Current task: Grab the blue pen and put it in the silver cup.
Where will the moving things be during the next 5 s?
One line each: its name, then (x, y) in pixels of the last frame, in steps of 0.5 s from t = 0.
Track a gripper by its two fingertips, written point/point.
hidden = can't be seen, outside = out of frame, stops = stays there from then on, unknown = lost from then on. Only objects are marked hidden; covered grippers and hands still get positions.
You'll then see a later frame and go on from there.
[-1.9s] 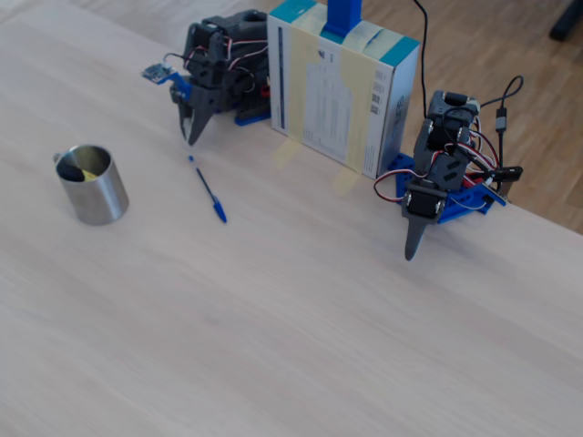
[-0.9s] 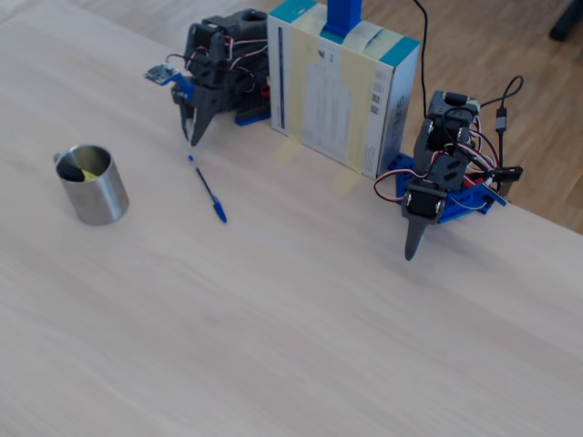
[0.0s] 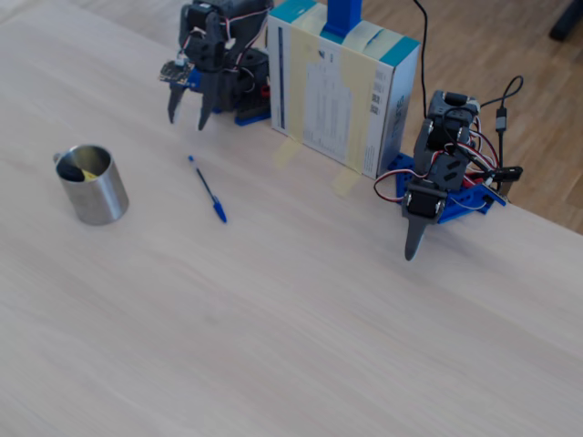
gripper: (191, 138)/(184, 131) (187, 135)/(174, 126) (185, 140)/(168, 131) (182, 151)/(162, 143) (189, 168)/(167, 162) (205, 185)/(180, 181) (222, 198)/(197, 196) (236, 207)/(210, 205) (243, 212)/(218, 209) (242, 216)/(219, 212) (238, 215)/(219, 210)

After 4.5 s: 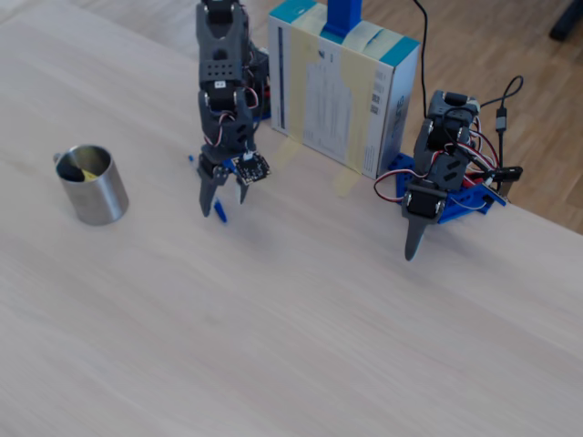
blue ballpoint pen: (209, 190) (209, 190) (209, 190) (211, 189) (218, 185) (227, 176) (230, 162) (229, 161) (228, 157) (228, 153) (224, 131)
gripper: (242, 216)/(219, 212) (238, 215)/(219, 210) (239, 217)/(223, 213) (237, 216)/(227, 212) (238, 213)/(236, 212) (238, 212)/(236, 211) (241, 196)/(239, 195) (240, 190)/(237, 190) (236, 173)/(234, 173) (240, 152)/(237, 152) (235, 112)/(232, 114)

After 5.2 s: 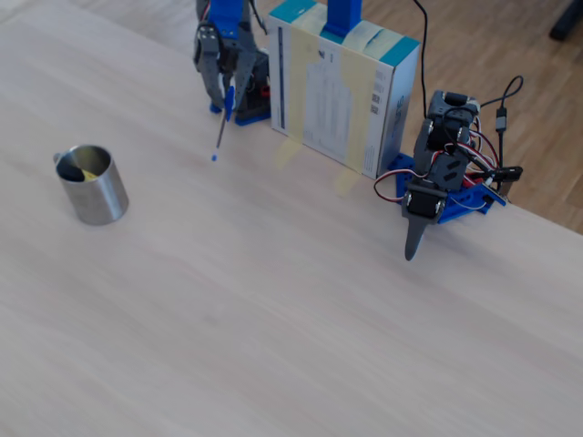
blue ballpoint pen: (223, 122) (193, 97) (164, 81) (135, 71) (117, 60) (108, 51) (103, 55) (105, 70) (108, 90) (108, 109) (108, 120)
gripper: (234, 102)/(230, 104) (195, 52)/(192, 54) (169, 34)/(166, 36) (134, 26)/(131, 27) (120, 15)/(116, 16) (113, 3)/(110, 5) (106, 7)/(103, 8) (105, 28)/(102, 29) (105, 49)/(103, 50) (106, 80)/(104, 81) (100, 88)/(98, 89)

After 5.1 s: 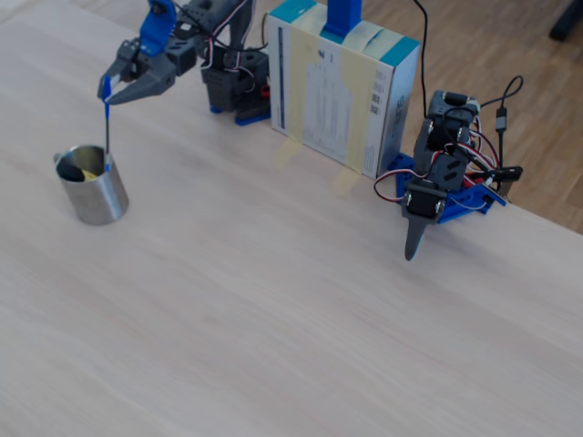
blue ballpoint pen: (108, 122) (96, 130) (92, 149) (88, 159) (82, 147) (71, 112) (47, 83) (44, 96) (52, 128) (55, 142) (57, 131)
gripper: (101, 91)/(99, 92) (88, 98)/(86, 98) (81, 125)/(79, 126) (79, 140)/(77, 140) (76, 137)/(74, 137) (71, 76)/(69, 77) (47, 43)/(44, 44) (40, 62)/(37, 62) (45, 103)/(43, 103) (48, 117)/(46, 117) (45, 85)/(42, 85)

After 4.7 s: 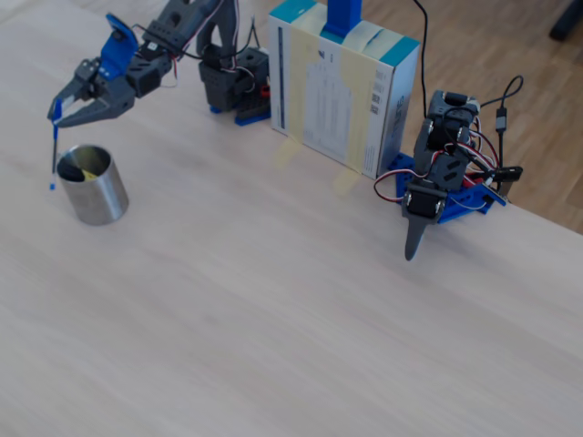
blue ballpoint pen: (56, 143) (58, 124) (61, 113) (68, 134) (75, 156) (81, 170) (85, 174) stops
gripper: (48, 117)/(46, 117) (47, 78)/(45, 78) (49, 85)/(48, 85) (50, 99)/(48, 100) (50, 131)/(48, 131) (62, 155)/(61, 155) (71, 162)/(70, 162) (71, 162)/(70, 162) (76, 167)/(64, 162) (72, 159)/(59, 155) (63, 125)/(48, 124)

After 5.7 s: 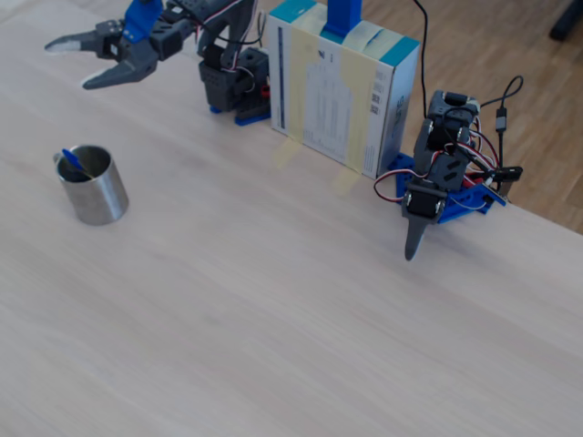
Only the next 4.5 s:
gripper: (74, 77)/(53, 80) (97, 78)/(76, 83) (110, 79)/(91, 88) (120, 89)/(103, 99) (131, 116)/(118, 121) (149, 142)/(140, 141) (174, 153)/(167, 145) (186, 152)/(180, 142) (186, 152)/(184, 148) (185, 150)/(185, 150)

